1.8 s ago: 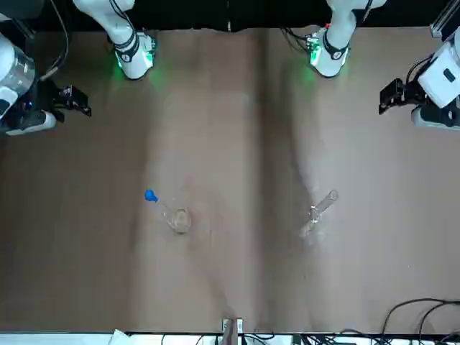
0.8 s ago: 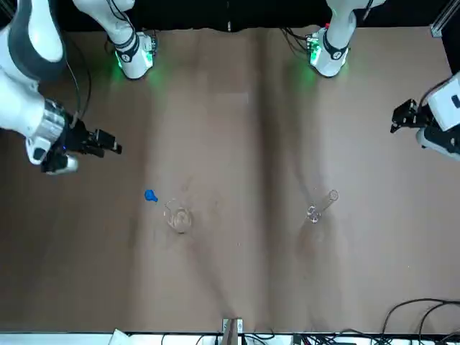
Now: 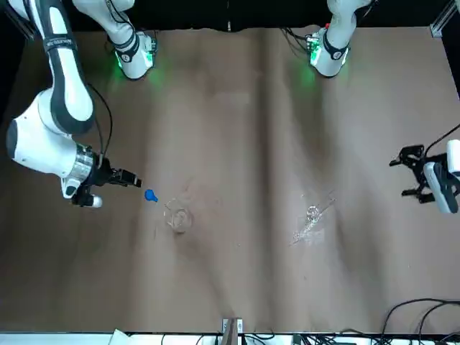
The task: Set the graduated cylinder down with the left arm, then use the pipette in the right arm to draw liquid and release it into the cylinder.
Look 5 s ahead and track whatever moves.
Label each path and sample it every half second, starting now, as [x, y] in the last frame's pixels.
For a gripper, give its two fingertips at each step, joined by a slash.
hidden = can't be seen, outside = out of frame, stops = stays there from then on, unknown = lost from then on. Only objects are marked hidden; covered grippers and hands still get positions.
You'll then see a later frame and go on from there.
clear graduated cylinder: [323, 206] [323, 206] [323, 206] [323, 206] [323, 206] [323, 207] [322, 210] [321, 210] [315, 210] [291, 209] [264, 204]
left gripper: [141, 184]/[138, 185] [149, 191]/[146, 192] [155, 192]/[152, 195] [155, 193]/[152, 197] [154, 194]/[151, 197] [154, 194]/[151, 197] [154, 193]/[151, 196] [153, 192]/[150, 195] [152, 191]/[150, 195] [151, 192]/[149, 195] [154, 190]/[151, 194]
right gripper: [390, 165]/[401, 194] [359, 192]/[363, 223] [333, 202]/[336, 231] [323, 200]/[326, 229] [317, 202]/[321, 228] [314, 206]/[317, 225] [313, 209]/[315, 221] [311, 209]/[313, 221] [305, 208]/[307, 221] [282, 211]/[284, 223] [258, 202]/[258, 214]

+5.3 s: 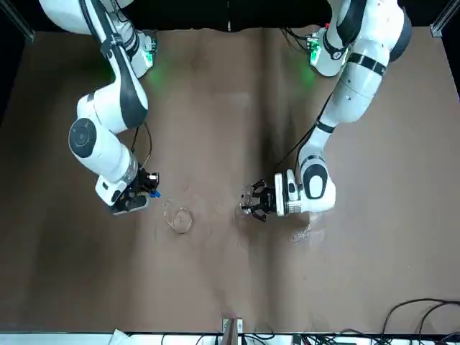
left gripper: [157, 189]/[153, 193] [160, 188]/[156, 192] [163, 188]/[159, 192] [165, 188]/[160, 193] [167, 188]/[162, 192] [167, 188]/[162, 192] [165, 189]/[160, 193] [165, 189]/[160, 193] stops
right gripper: [241, 196]/[241, 208] [239, 193]/[239, 205] [237, 193]/[236, 205] [242, 187]/[241, 214] [262, 200]/[263, 228] [299, 207]/[303, 239] [327, 191]/[335, 223] [350, 167]/[367, 193] [371, 135]/[392, 146] [379, 124]/[396, 123] [378, 132]/[391, 127]

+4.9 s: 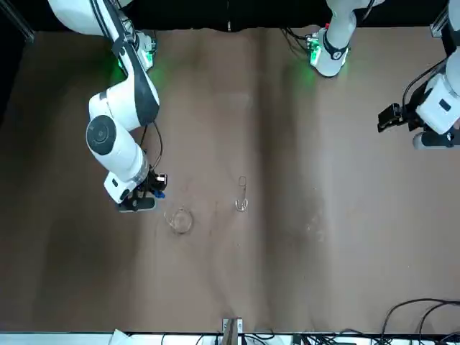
glass pipette with blue bulb: [169, 207] [166, 206] [165, 205] [165, 202] [164, 199] [162, 197] [161, 196] [163, 193] [169, 187] [177, 179] [187, 170]
left gripper: [162, 190]/[157, 193] [158, 190]/[153, 194] [155, 188]/[150, 193] [154, 185]/[149, 189] [153, 182]/[148, 186] [149, 181]/[145, 185] [147, 180]/[142, 184] [147, 178]/[143, 183] [153, 173]/[148, 177] [161, 165]/[156, 170] [171, 156]/[166, 161]
right gripper: [379, 132]/[392, 127] [376, 132]/[388, 127] [374, 132]/[387, 127] [371, 132]/[383, 127] [369, 136]/[382, 131] [368, 138]/[380, 133] [368, 138]/[381, 133] [367, 138]/[380, 133] [368, 138]/[380, 132] [370, 136]/[382, 131] [371, 136]/[384, 130]

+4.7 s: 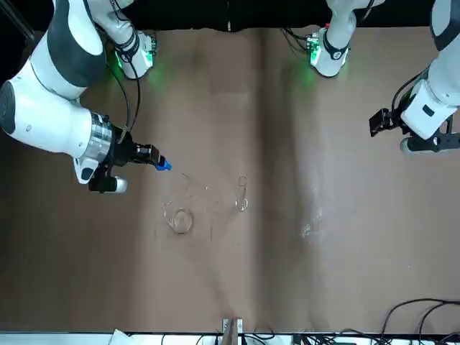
glass pipette with blue bulb: [182, 175] [192, 166] [203, 157] [209, 155] [213, 157] [217, 159] [216, 162] stops
left gripper: [165, 161]/[160, 166] [176, 152]/[171, 157] [187, 142]/[182, 148] [193, 139]/[189, 145] [197, 140]/[192, 146] [201, 141]/[196, 146] [200, 143]/[195, 148] stops

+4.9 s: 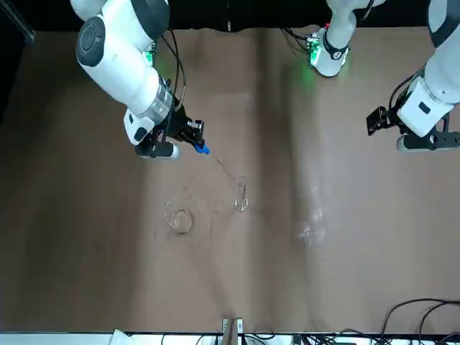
glass pipette with blue bulb: [219, 163] [220, 161] [220, 161] [219, 161] [219, 161] [220, 160] [220, 161] [219, 162] [217, 163] [209, 169] [198, 178]
left gripper: [203, 144]/[198, 148] [205, 143]/[199, 147] [204, 143]/[199, 148] [204, 144]/[198, 148] [204, 144]/[198, 148] [204, 143]/[199, 147] [204, 143]/[199, 148] [202, 145]/[197, 149] [201, 146]/[196, 151] [192, 152]/[187, 156] [181, 159]/[176, 164]

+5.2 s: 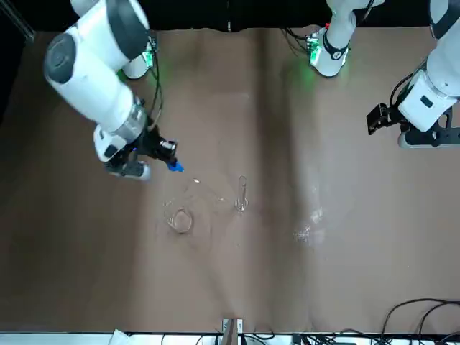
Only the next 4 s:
glass pipette with blue bulb: [194, 181] [178, 187] [162, 192] [147, 198] [152, 202] [156, 205] [161, 208] [165, 208] [165, 208]
left gripper: [177, 162]/[171, 167] [160, 171]/[155, 175] [143, 179]/[139, 183] [128, 186]/[124, 191] [134, 189]/[129, 194] [139, 192]/[135, 197] [146, 194]/[141, 199] [153, 192]/[147, 196] [151, 190]/[144, 193]

